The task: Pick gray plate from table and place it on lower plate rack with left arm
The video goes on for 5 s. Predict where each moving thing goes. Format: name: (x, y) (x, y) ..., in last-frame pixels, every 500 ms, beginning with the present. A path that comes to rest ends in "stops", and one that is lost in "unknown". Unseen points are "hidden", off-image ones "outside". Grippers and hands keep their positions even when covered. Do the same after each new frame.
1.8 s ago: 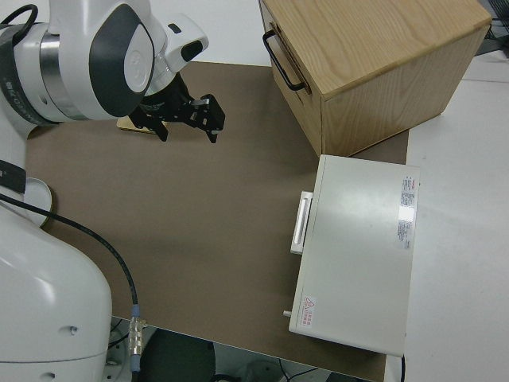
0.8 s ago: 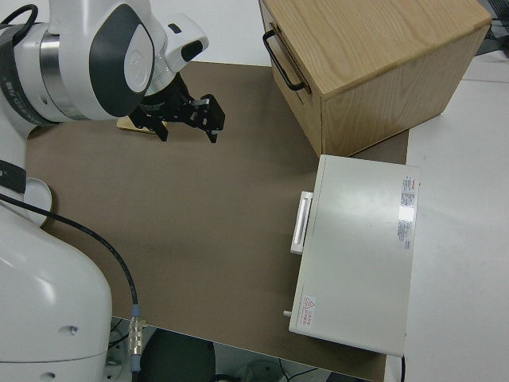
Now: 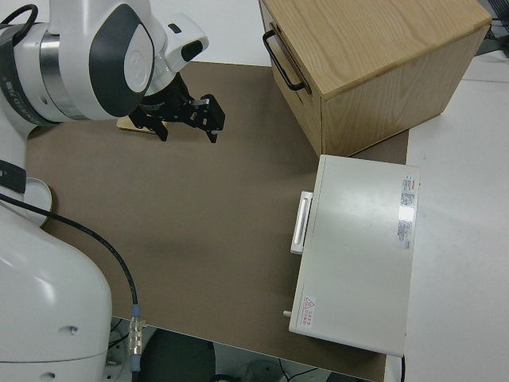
gray plate: (26, 205) (26, 205) (26, 205) (26, 205) (28, 205) (30, 205) (28, 201) (22, 193) (18, 188) hidden hidden

